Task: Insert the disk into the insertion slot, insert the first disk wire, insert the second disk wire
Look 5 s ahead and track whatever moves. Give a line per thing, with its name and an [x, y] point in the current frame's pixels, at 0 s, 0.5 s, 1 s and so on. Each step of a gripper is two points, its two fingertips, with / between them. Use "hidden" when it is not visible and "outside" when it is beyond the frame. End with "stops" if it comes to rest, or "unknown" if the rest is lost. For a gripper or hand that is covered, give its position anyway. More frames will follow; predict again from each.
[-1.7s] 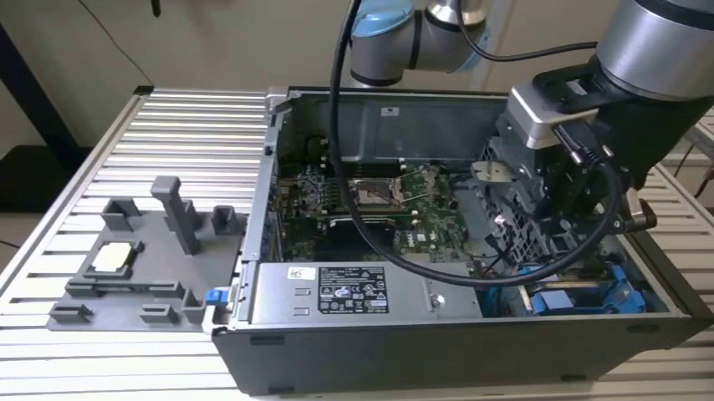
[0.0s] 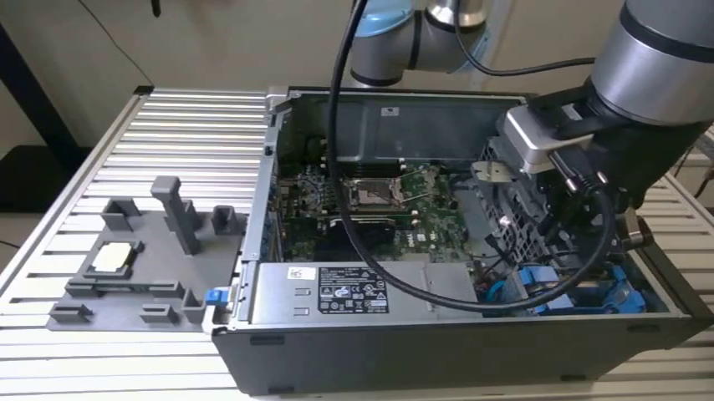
gripper: [548, 229]/[552, 236] [559, 240]/[562, 245] [572, 249]/[575, 254] [585, 254]/[588, 259] [589, 256]/[592, 261] [576, 257]/[579, 262] [572, 257]/[575, 262] [579, 258]/[582, 263] stops

